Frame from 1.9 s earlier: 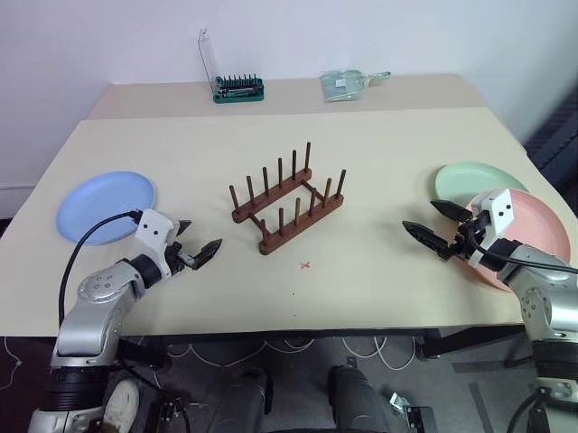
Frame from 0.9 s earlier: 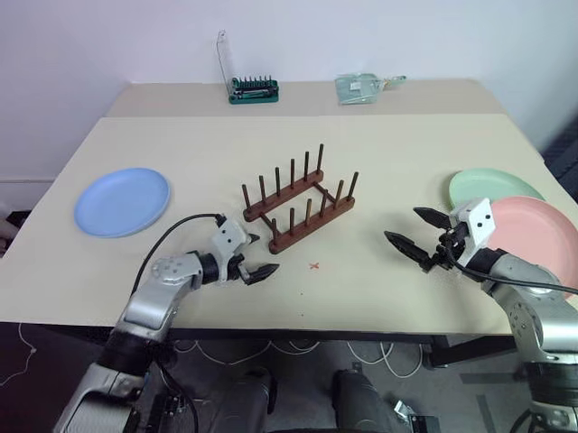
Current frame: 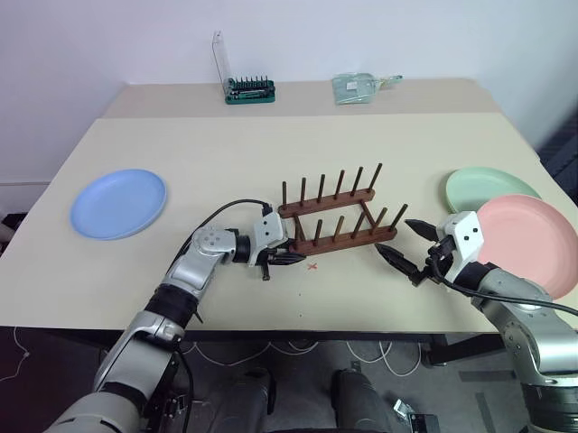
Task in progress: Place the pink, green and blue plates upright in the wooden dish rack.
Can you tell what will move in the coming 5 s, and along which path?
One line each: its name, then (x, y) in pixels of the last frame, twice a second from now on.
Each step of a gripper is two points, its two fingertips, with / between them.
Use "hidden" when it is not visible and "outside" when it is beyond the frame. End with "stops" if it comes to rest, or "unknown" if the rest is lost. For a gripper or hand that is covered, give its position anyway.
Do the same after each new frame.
wooden dish rack: (338, 215) (330, 213) (344, 215) (343, 200) (337, 197) (346, 197) (344, 193) (341, 190) (346, 190) stops
pink plate: (527, 247) (508, 237) (526, 249) (517, 246) (511, 242) (519, 248) (515, 245) (511, 240) (515, 243) (524, 240) (430, 121)
green plate: (495, 200) (476, 194) (495, 202) (487, 201) (479, 197) (489, 202) (484, 200) (481, 195) (492, 194) (489, 198) (486, 200)
blue plate: (118, 204) (101, 212) (120, 204) (116, 207) (107, 211) (117, 207) (112, 209) (106, 210) (111, 207) (116, 204) (110, 205)
left gripper: (295, 241)/(307, 257) (275, 231)/(285, 260) (290, 262)/(294, 274) (288, 230)/(295, 240) (281, 228)/(289, 237) (297, 230)/(304, 240) (291, 221)/(299, 229) (281, 220)/(289, 229) (299, 239)/(305, 250) (314, 254)/(319, 267) (313, 248)/(317, 261)
right gripper: (374, 243)/(404, 220) (388, 254)/(417, 233) (381, 254)/(387, 250) (374, 232)/(379, 228) (369, 227)/(375, 224) (370, 227)/(375, 224) (381, 231)/(386, 227) (405, 238)/(414, 228) (446, 253)/(455, 243) (488, 262)/(497, 252) (420, 144)/(427, 140)

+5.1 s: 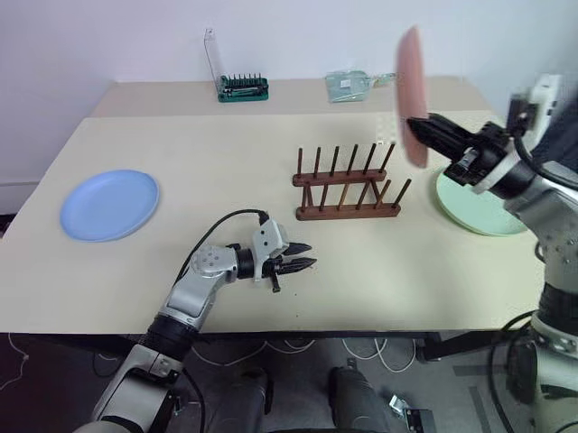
pink plate: (412, 97) (394, 121) (399, 130) (393, 146) (391, 152) (396, 153) (403, 154) (399, 154) stops
green plate: (486, 200) (484, 199) (483, 199) (478, 195) (477, 193) (500, 181) (472, 32) (372, 104) (357, 130) (356, 154) (355, 154)
left gripper: (312, 247)/(317, 260) (301, 247)/(307, 259) (300, 247)/(306, 260) (302, 247)/(308, 260) (304, 246)/(311, 259) (302, 249)/(308, 262) (304, 248)/(311, 260) (301, 245)/(307, 257) (300, 244)/(306, 257) (300, 244)/(306, 257) (289, 227)/(302, 244)
right gripper: (406, 121)/(413, 117) (395, 124)/(402, 121) (412, 130)/(421, 126) (442, 185)/(465, 171) (443, 226)/(470, 207) (470, 206)/(478, 196) (475, 17)/(482, 16) (374, 98)/(381, 96) (358, 117)/(365, 115) (350, 111)/(365, 110) (348, 107)/(386, 72)

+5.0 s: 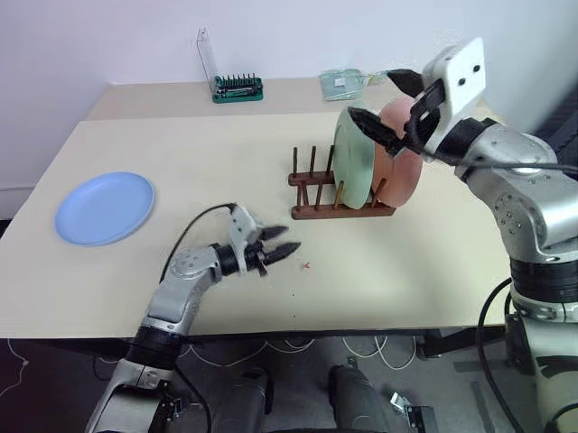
wooden dish rack: (343, 189) (346, 189) (346, 189) (345, 189) (343, 189) (341, 189) (340, 188) (333, 188) stops
pink plate: (396, 152) (402, 153) (403, 154) (403, 154) (401, 153) (399, 152) (396, 152) (387, 151) stops
green plate: (355, 154) (358, 155) (358, 155) (358, 155) (356, 154) (355, 153) (353, 153) (344, 153) stops
blue plate: (105, 208) (108, 206) (126, 176) (146, 139) (220, 65) (268, 69) (263, 69) (267, 88) (283, 117) (300, 145) (297, 153)
left gripper: (289, 227)/(302, 244) (23, 167)/(78, 153) (42, 176)/(75, 163) (88, 154)/(92, 145) (155, 72)/(160, 64) (198, 69)/(204, 62) (144, 57)/(182, 31) (108, 89)/(142, 67) (166, 137)/(198, 133) (224, 185)/(254, 199) (225, 186)/(255, 199)
right gripper: (348, 107)/(386, 72) (297, 168)/(319, 118) (293, 171)/(313, 120) (290, 172)/(309, 118) (260, 172)/(262, 120) (266, 150)/(264, 118) (268, 143)/(263, 132) (265, 134)/(264, 125) (277, 128)/(279, 123) (288, 123)/(294, 121) (275, 96)/(312, 83)

